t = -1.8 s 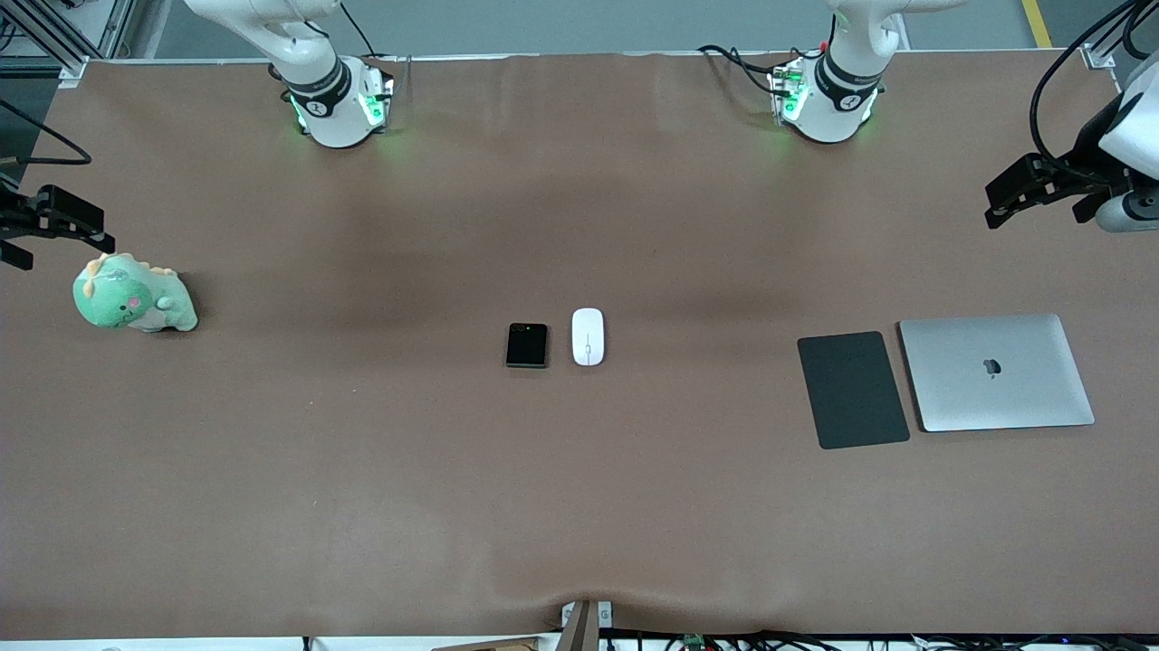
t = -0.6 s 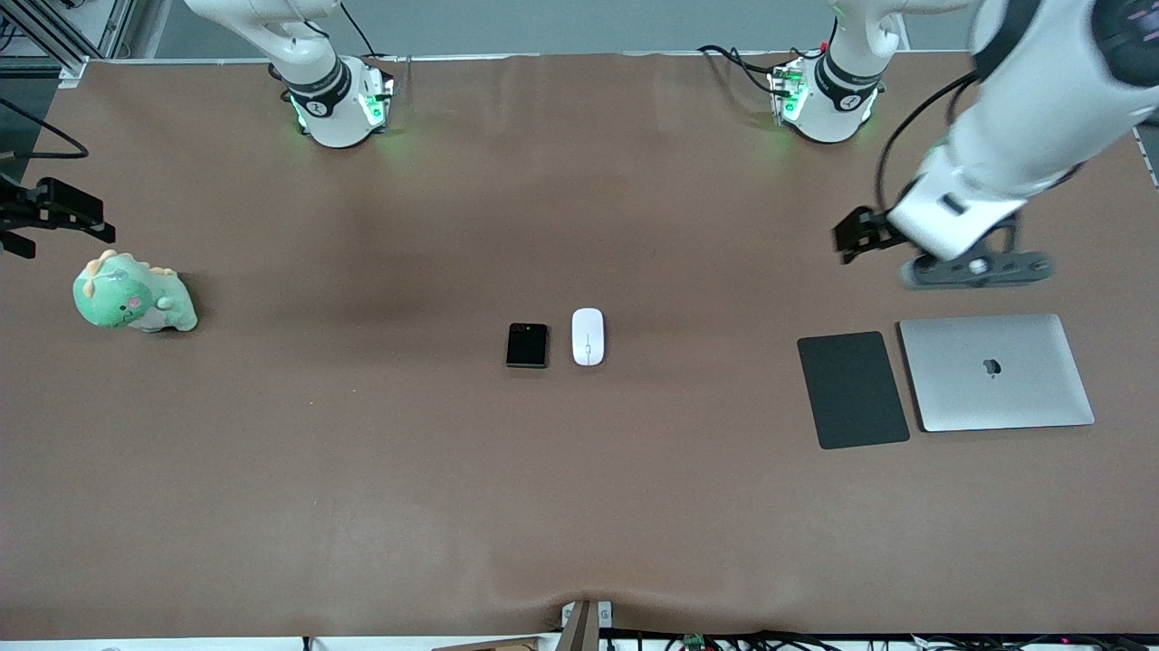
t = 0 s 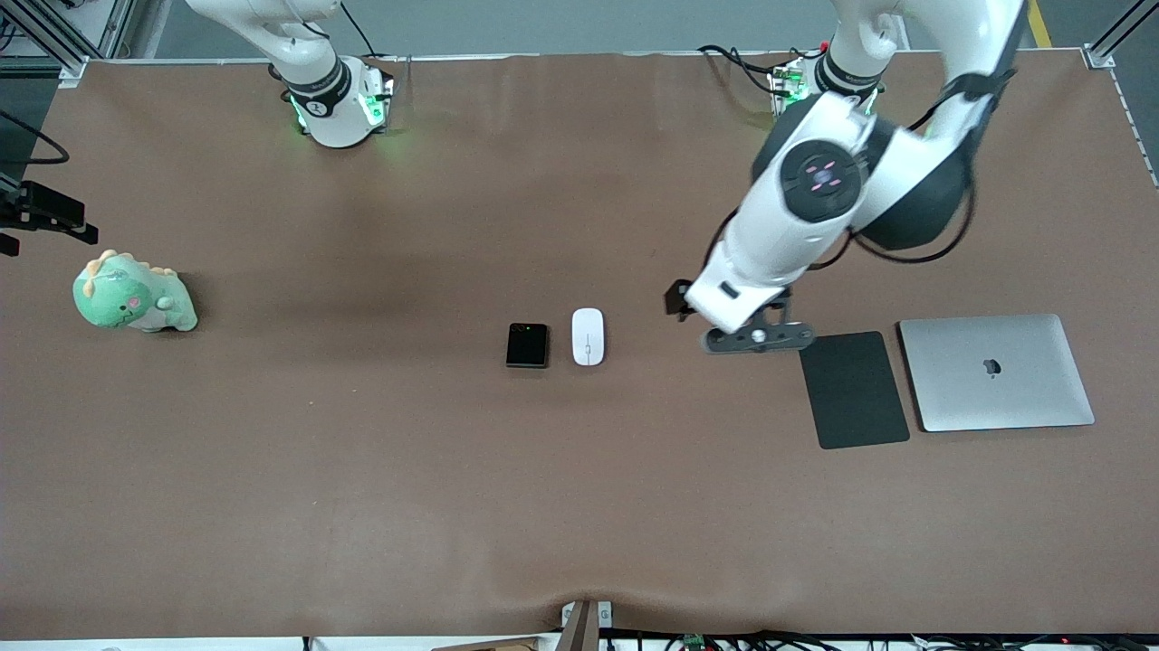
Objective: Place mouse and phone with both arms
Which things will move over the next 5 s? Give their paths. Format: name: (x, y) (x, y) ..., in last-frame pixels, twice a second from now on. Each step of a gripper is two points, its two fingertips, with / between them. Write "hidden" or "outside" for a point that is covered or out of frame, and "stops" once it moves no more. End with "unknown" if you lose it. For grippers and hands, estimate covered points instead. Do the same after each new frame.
white computer mouse: (589, 336) (589, 336) (589, 336) (589, 336) (589, 337) (612, 362) hidden hidden (854, 398) (875, 403) (862, 401)
robot's left gripper: (684, 315)/(744, 311) (587, 330)/(639, 329) (568, 335)/(616, 333) (564, 339)/(607, 336) (572, 341)/(601, 339) (588, 364)/(619, 361) (661, 389)/(697, 383) (777, 408)/(815, 401) (849, 406)/(885, 400) (865, 415)/(897, 409) (846, 408)/(877, 403)
robot's right gripper: (21, 249)/(95, 238) (41, 250)/(111, 244) (78, 261)/(145, 251) (103, 267)/(168, 255) (137, 269)/(199, 258) (192, 280)/(253, 272) (268, 298)/(328, 295) (355, 309)/(413, 309) (414, 317)/(470, 315) (470, 324)/(523, 324) (486, 335)/(536, 334)

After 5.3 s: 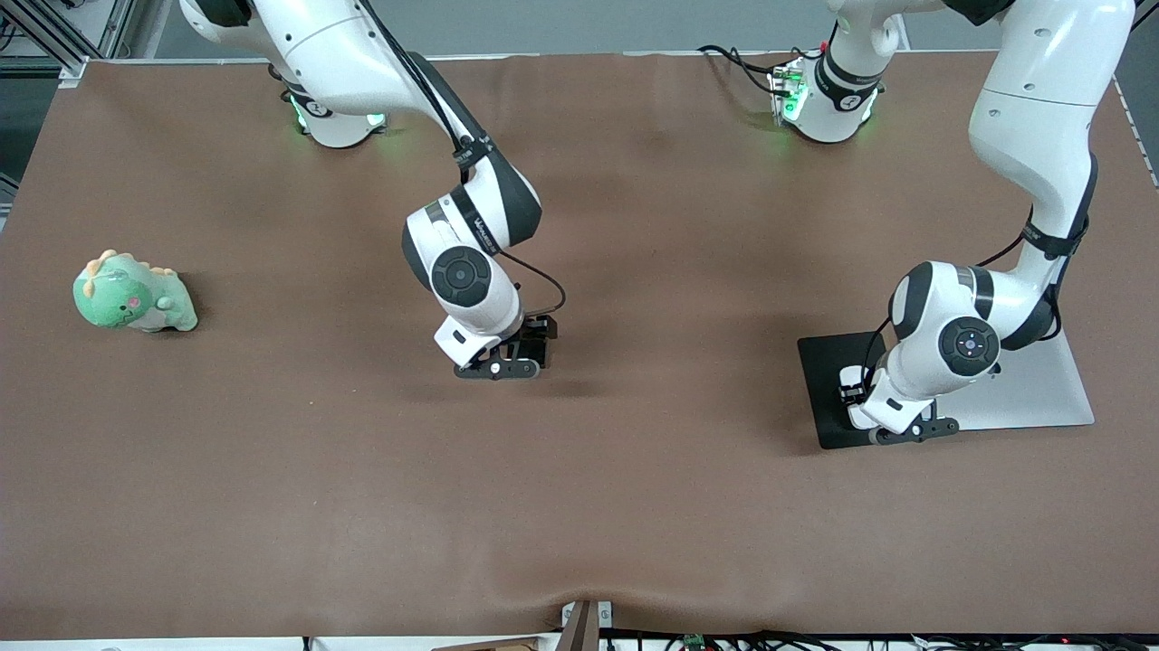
small black phone: (527, 345) (527, 345) (527, 345) (526, 346) (526, 347) (509, 357) (451, 363) (391, 362) (336, 354) (293, 344) (282, 336)
robot's left gripper: (846, 402)/(876, 397) (844, 398)/(874, 394) (836, 400)/(883, 393) (894, 414)/(950, 403) (951, 376)/(1019, 363) (1035, 293)/(1117, 284) (1020, 245)/(1104, 240) (1012, 212)/(1096, 208) (997, 214)/(1079, 211) (1007, 218)/(1088, 213) (1013, 218)/(1094, 212)
robot's right gripper: (492, 337)/(541, 336) (499, 339)/(546, 339) (503, 339)/(549, 341) (508, 339)/(553, 340) (508, 339)/(546, 341) (489, 345)/(526, 353) (428, 356)/(467, 365) (371, 350)/(410, 356) (315, 346)/(354, 349) (274, 338)/(310, 340) (252, 328)/(287, 330)

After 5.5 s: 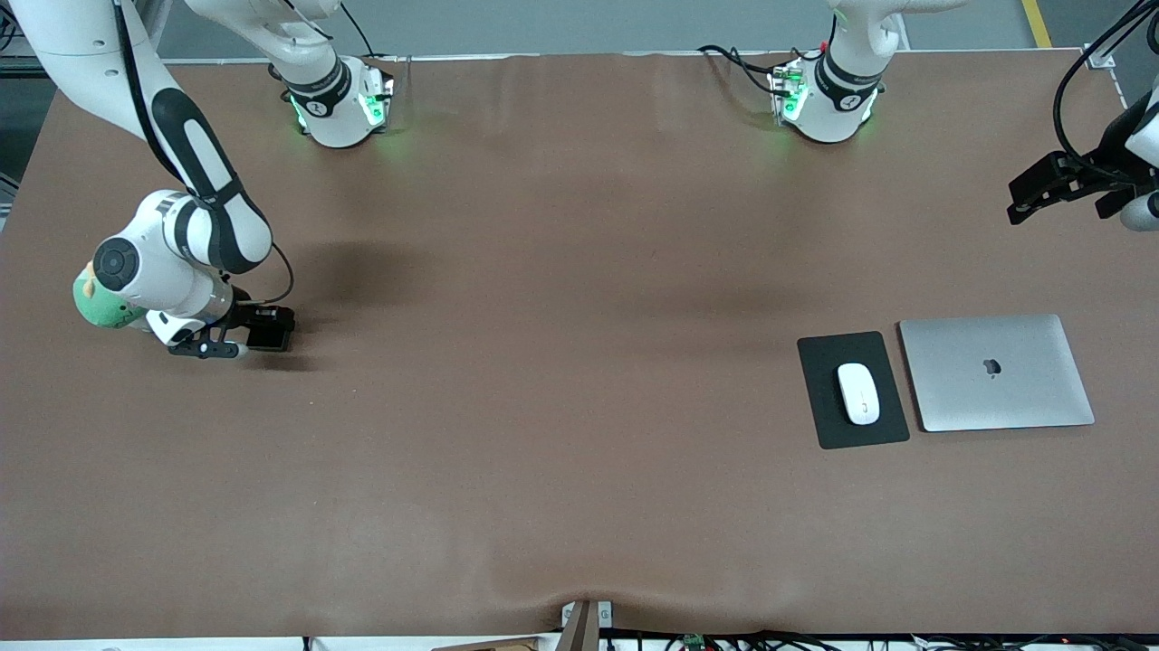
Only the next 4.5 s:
robot's left gripper: (1014, 218)/(1095, 212) (1016, 220)/(1098, 214) (1018, 220)/(1100, 215) (1018, 221)/(1100, 215) (1015, 223)/(1097, 218) (1010, 223)/(1091, 219) (1008, 229)/(1088, 225) (1002, 227)/(1082, 224) (990, 225)/(1070, 223) (989, 225)/(1069, 223)
robot's right gripper: (253, 323)/(288, 325) (255, 320)/(293, 322) (236, 340)/(280, 341) (192, 374)/(241, 374) (145, 387)/(200, 385) (84, 379)/(150, 375) (37, 329)/(108, 326) (7, 278)/(83, 275) (18, 231)/(92, 227) (29, 216)/(103, 210)

